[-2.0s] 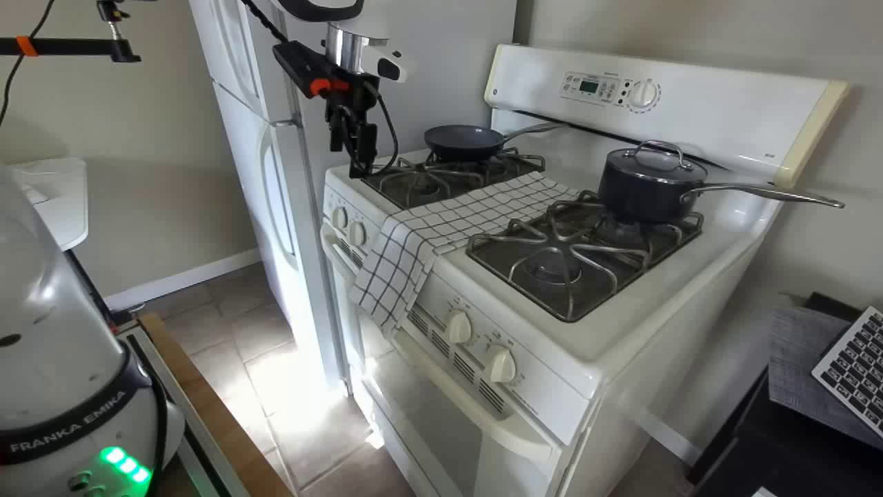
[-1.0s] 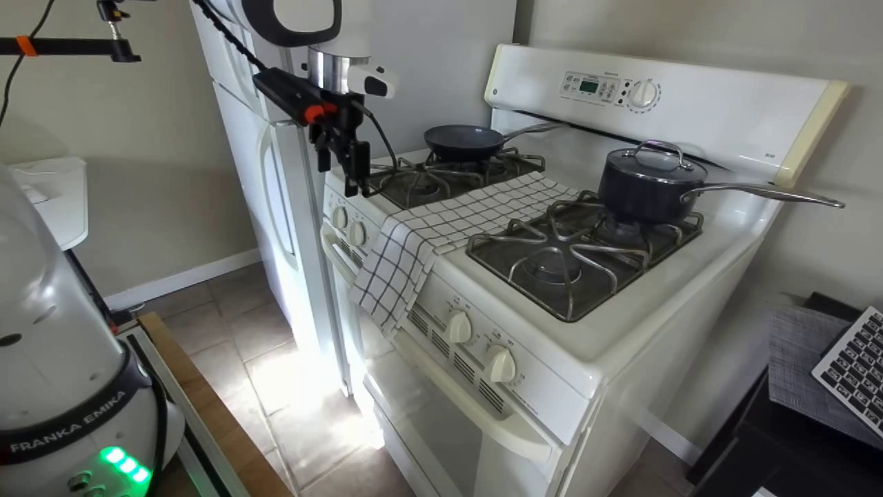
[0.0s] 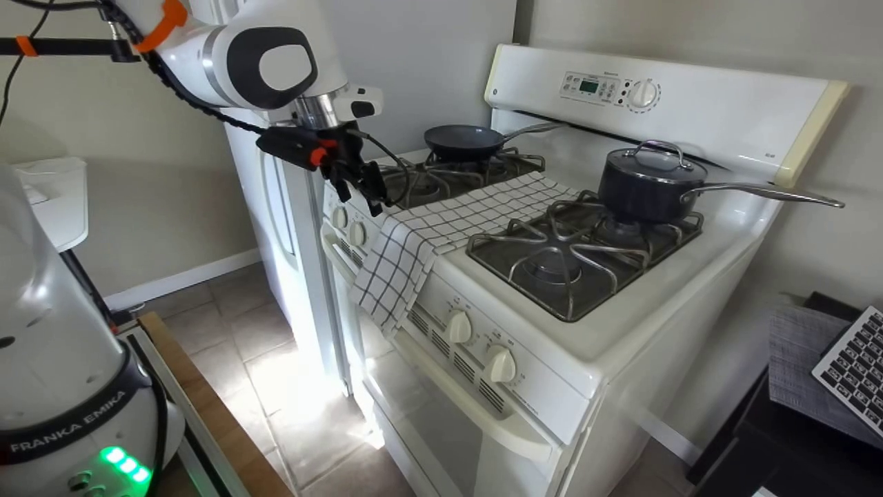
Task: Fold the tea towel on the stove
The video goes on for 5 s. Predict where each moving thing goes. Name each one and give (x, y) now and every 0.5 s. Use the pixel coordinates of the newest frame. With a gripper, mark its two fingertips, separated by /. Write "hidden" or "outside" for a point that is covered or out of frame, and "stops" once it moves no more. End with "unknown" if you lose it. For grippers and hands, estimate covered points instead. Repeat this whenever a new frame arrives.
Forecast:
gripper: (377, 214)/(347, 202) (369, 236)/(342, 226) (363, 259)/(337, 249) (366, 274)/(340, 264) (370, 289)/(343, 281) (368, 294)/(339, 285) (374, 289)/(344, 281) (369, 291)/(352, 285) (361, 287)/(360, 286) (361, 288)/(361, 287) (366, 263)/(366, 263)

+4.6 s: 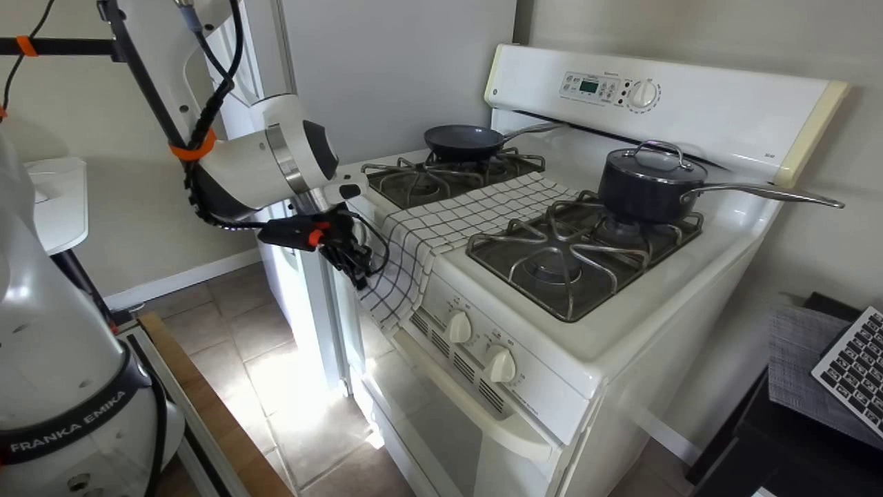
white checked tea towel: (441, 233) (443, 231) (444, 228) (445, 225) (446, 221) (447, 217) (449, 213) (453, 210) (461, 207) (470, 204) (475, 202)
gripper: (362, 286)/(362, 286) (367, 255)/(366, 255) (367, 250)/(366, 250) (374, 235)/(374, 235) (375, 221)/(374, 221) (383, 193)/(382, 194) (395, 175)/(394, 176) (396, 175)/(395, 175) (413, 157)/(412, 158) (432, 150)/(431, 151) (450, 142)/(449, 143)

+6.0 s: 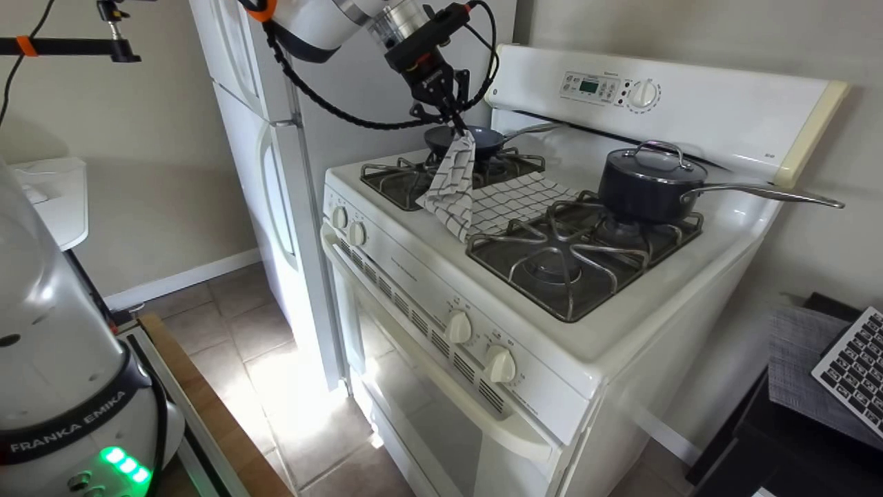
white checked tea towel: (483, 199) (489, 196) (495, 192) (500, 189) (504, 186) (508, 184) (511, 183) (514, 183) (514, 187) (512, 190) (505, 199)
gripper: (465, 133)/(464, 133) (482, 132)/(481, 133) (501, 128)/(500, 128) (515, 125)/(515, 125) (532, 127)/(532, 127) (534, 126)/(534, 127) (535, 126)/(535, 127) (546, 128)/(545, 128) (552, 138)/(551, 138) (551, 136)/(545, 143) (552, 107)/(531, 130)

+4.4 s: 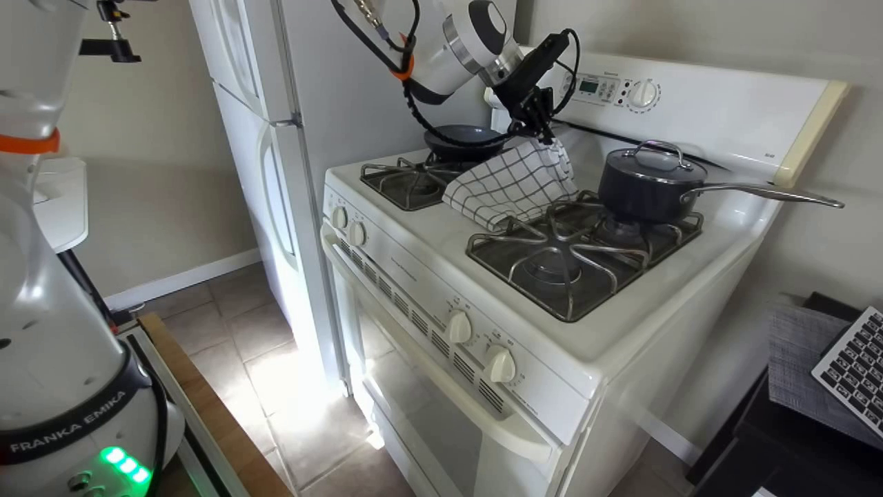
gripper: (552, 140)/(549, 143) (551, 113)/(534, 133) (558, 94)/(523, 120) (555, 96)/(517, 121) (526, 129)/(484, 145) (497, 145)/(454, 157) (489, 166)/(449, 183) (483, 176)/(444, 194) (479, 189)/(447, 205) (468, 203)/(458, 209) (471, 195)/(469, 196)

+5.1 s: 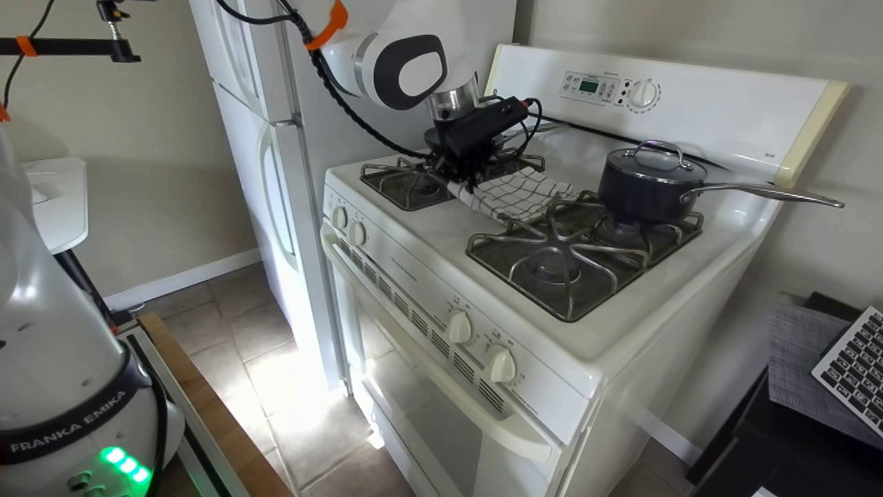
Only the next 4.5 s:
white checked tea towel: (506, 195) (512, 187) (513, 185) (517, 181) (525, 181) (530, 181) stops
gripper: (473, 191)/(471, 192) (486, 158)/(484, 159) (487, 158)/(486, 159) (503, 149)/(502, 151) (522, 156)/(520, 157) (539, 154)/(537, 155) (553, 147)/(540, 158) (572, 132)/(538, 154) (561, 120)/(521, 138) (566, 111)/(524, 127)

